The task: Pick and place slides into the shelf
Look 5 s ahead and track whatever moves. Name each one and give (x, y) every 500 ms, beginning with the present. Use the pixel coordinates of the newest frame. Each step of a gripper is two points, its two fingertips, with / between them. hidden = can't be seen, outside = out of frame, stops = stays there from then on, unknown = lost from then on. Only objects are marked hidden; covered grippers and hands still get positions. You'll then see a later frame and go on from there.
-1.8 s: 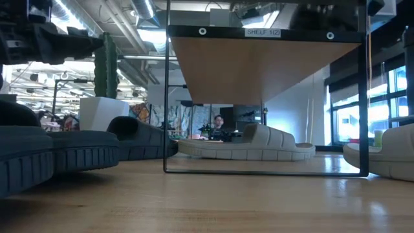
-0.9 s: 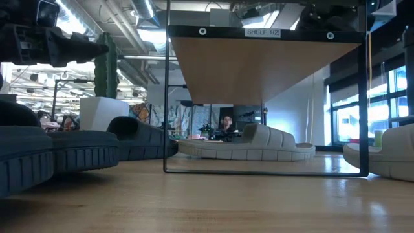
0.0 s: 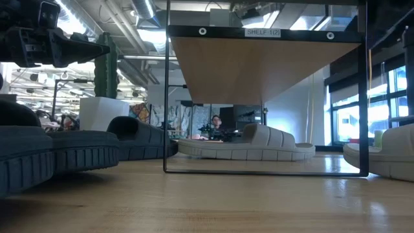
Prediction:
beige slide sandal: (406, 154) (406, 154) (403, 154) (400, 153) (400, 153) (398, 153) (397, 153) (396, 153) stops
robot's right gripper: (380, 39)/(366, 53) outside outside outside outside outside outside outside outside outside outside

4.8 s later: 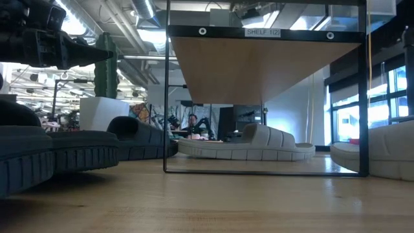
beige slide sandal: (394, 153) (393, 153) (392, 153) (387, 152) (379, 151) (378, 150) (378, 149) (378, 143) (381, 122) (384, 102) (366, 85)
wooden shelf with black metal frame: (254, 74) (252, 74) (251, 74) (248, 75) (243, 75) stops
robot's right gripper: outside outside outside outside outside/(390, 124) outside/(390, 125) outside/(396, 127) (406, 130)/(404, 130) outside (388, 78)/(388, 78) (350, 84)/(350, 83)

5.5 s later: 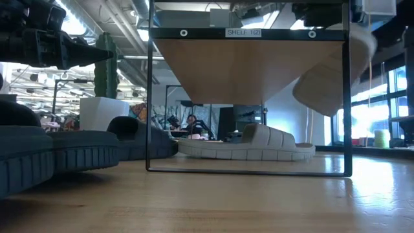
beige slide sandal: (334, 71) (335, 98) (318, 124) (318, 140) stops
robot's right gripper: (327, 69)/(328, 69) (336, 91)/(336, 91) (326, 119)/(327, 119) (313, 131)/(315, 131) (312, 132)/(315, 131) (310, 131)/(316, 130) (301, 121)/(309, 119) (320, 113)/(329, 111) (322, 125)/(330, 122) (329, 142)/(336, 138) (328, 143)/(335, 139)

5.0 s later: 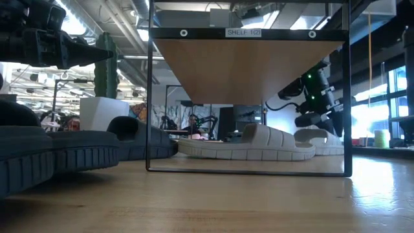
beige slide sandal: (317, 142) (306, 142) (294, 142) (294, 142) (294, 142) (294, 142) (294, 142) (289, 140) (284, 137) (278, 135) (268, 138)
robot's right gripper: (328, 143)/(335, 139) (310, 143)/(316, 140) (303, 140)/(309, 137) (299, 105)/(301, 104) (304, 103)/(303, 102) (320, 129)/(313, 125) (319, 143)/(313, 138) (319, 155)/(313, 149) (319, 153)/(319, 153) (316, 146)/(316, 146) (309, 145)/(309, 145)

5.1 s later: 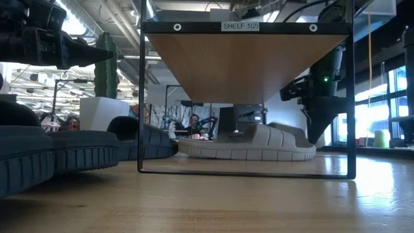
beige slide sandal: (267, 139) (270, 142) (264, 142) (259, 142) (254, 142) stops
robot's left gripper: (112, 55)/(108, 55) (112, 55)/(108, 55) (112, 55)/(108, 55) (112, 55)/(108, 55) (112, 55)/(108, 55) (112, 55)/(108, 55) (111, 52)/(105, 52) (111, 52)/(105, 52) (111, 50)/(105, 48) (113, 56)/(108, 57) (112, 78)/(113, 71)
robot's right gripper: (308, 145)/(307, 144) (320, 146)/(318, 145) (327, 147)/(325, 145) (314, 155)/(312, 153) (296, 151)/(294, 150) (304, 143)/(303, 142) (279, 100)/(278, 101) (286, 82)/(285, 84) (292, 90)/(291, 91) (295, 98)/(293, 99) (295, 98)/(293, 99)

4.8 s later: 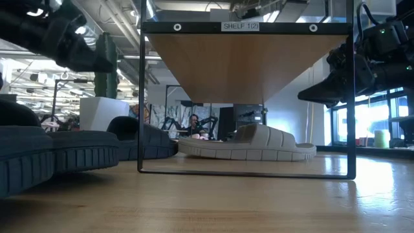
black slide sandal: hidden hidden hidden hidden hidden hidden hidden (111, 135) (124, 111) (140, 69) (150, 44)
robot's left gripper: (114, 71)/(113, 68) (106, 101)/(110, 93) (105, 118)/(111, 111) (108, 127)/(114, 121) (112, 132)/(118, 127) (119, 129)/(126, 123) (121, 127)/(126, 123) (126, 123)/(126, 123) (137, 101)/(137, 101) (144, 64)/(144, 64) (171, 25)/(171, 25)

